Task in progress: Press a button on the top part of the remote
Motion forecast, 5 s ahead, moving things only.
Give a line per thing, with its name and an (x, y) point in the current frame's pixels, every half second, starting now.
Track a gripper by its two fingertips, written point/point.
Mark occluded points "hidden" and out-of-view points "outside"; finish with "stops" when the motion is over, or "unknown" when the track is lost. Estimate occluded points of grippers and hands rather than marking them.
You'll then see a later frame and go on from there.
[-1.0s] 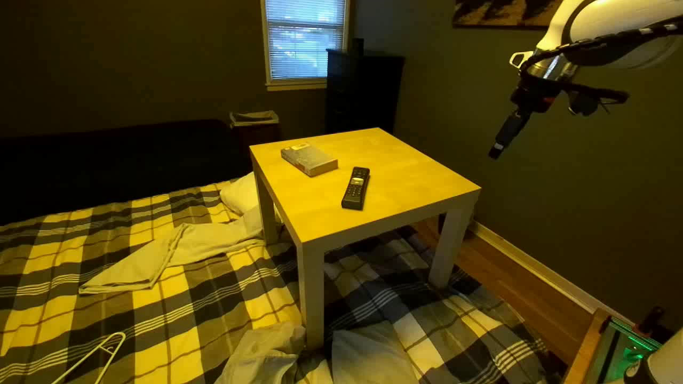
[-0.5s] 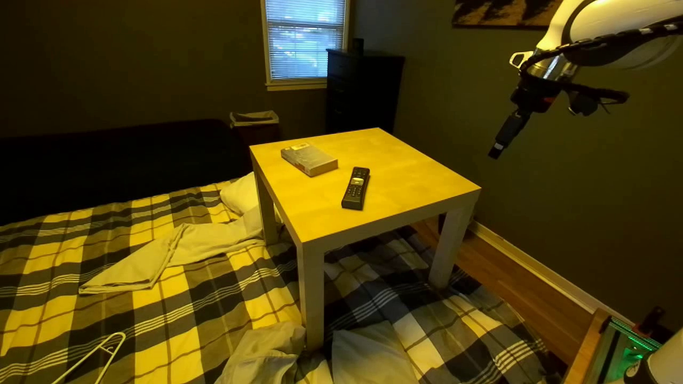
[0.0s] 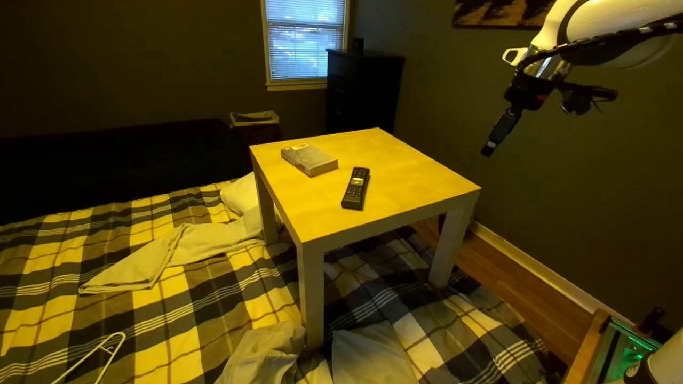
gripper: (494, 143)/(486, 155) (440, 133)/(436, 148) (395, 137)/(392, 151) (369, 147)/(367, 153) (361, 156)/(361, 156) (357, 162)/(357, 162) (358, 165)/(357, 165) stops

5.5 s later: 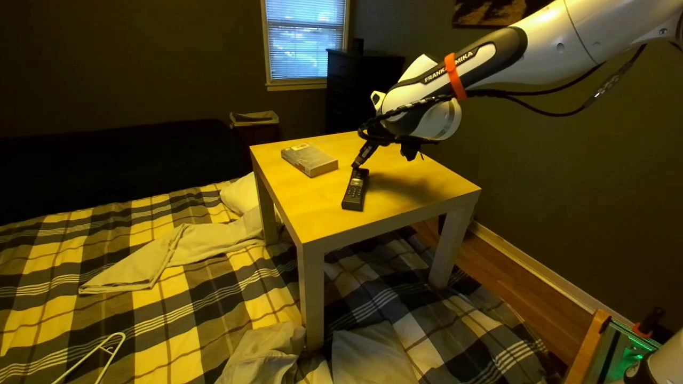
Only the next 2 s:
gripper: (354, 168)/(354, 168) (355, 165)/(355, 165) (362, 147)/(362, 148) (405, 129)/(404, 135) (449, 104)/(443, 112)

